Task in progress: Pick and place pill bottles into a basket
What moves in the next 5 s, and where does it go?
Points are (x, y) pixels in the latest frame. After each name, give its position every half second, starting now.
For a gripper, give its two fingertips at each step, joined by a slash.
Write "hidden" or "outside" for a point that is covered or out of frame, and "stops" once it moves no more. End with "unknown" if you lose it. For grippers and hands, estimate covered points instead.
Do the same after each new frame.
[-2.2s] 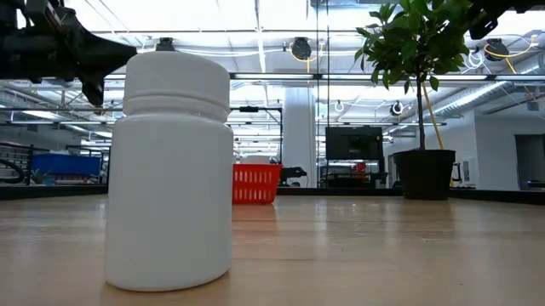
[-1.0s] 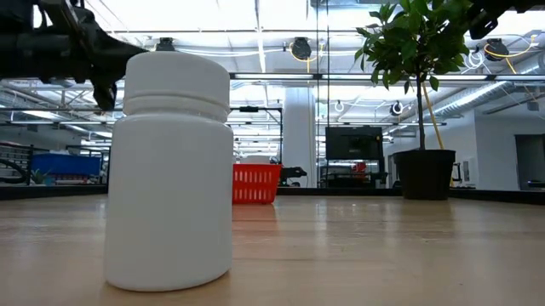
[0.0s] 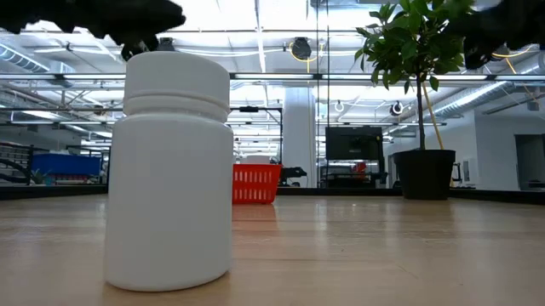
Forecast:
white pill bottle: (169, 171) (169, 171) (169, 171) (169, 171) (169, 171) (172, 170) (184, 159) (197, 121) (191, 49) (213, 88) (223, 122)
robot's left gripper: (184, 19)/(181, 12) (197, 12)/outside (194, 57)/outside (206, 109)/(125, 10) (213, 157)/(143, 96) (226, 137)/(171, 65) (226, 132)/(201, 96) (231, 97)/(212, 68) (209, 35)/(202, 22) (226, 67)/(228, 66) (229, 119)/(232, 117)
robot's right gripper: (454, 37)/(454, 37) (444, 116)/(444, 116) (435, 81)/(435, 81) (435, 82)/(435, 82) (435, 82)/(435, 82) (435, 107)/(435, 107) stops

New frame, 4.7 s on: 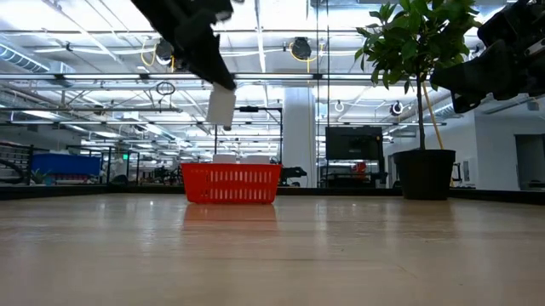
white pill bottle: (221, 104) (224, 135) (218, 158) (213, 169) (213, 175) (219, 179) (224, 178) stops
robot's left gripper: (231, 89)/(234, 87) (230, 128)/(233, 125) (222, 147)/(225, 142) (223, 149)/(226, 143) (225, 170)/(229, 166) (231, 169)/(236, 163) (232, 165)/(239, 157) (216, 125)/(220, 112) (119, 64)/(84, 24) outside outside

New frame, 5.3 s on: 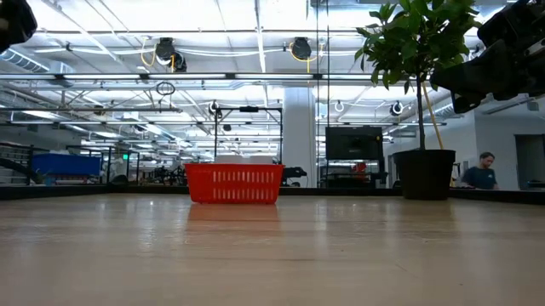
white pill bottle: hidden hidden hidden hidden hidden hidden hidden (80, 131) (155, 116) (191, 111) (205, 137)
robot's left gripper: outside outside outside outside outside outside outside (104, 97)/(92, 82) (159, 102)/(159, 90) (200, 83)/(202, 73) (210, 120)/(215, 114)

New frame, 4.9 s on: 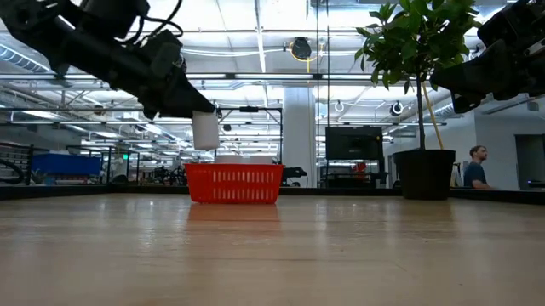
white pill bottle: (227, 178) (232, 178) (238, 178) stops
white pill bottle: (205, 128) (207, 163) (212, 179) stops
robot's left gripper: (209, 114)/(214, 108) (216, 146)/(221, 142) (217, 164)/(223, 160) (221, 136)/(228, 125) (195, 95)/(194, 95) (149, 68)/(148, 67) (124, 62)/(123, 61) (115, 64)/(114, 64) (119, 70)/(113, 65) stops
robot's right gripper: (435, 110)/(435, 110) (435, 110)/(435, 110) (435, 110)/(435, 110) (435, 110)/(435, 110) (435, 111)/(435, 111) (435, 110)/(435, 110) (435, 83)/(435, 83) (432, 91)/(432, 91) (425, 100)/(425, 100) stops

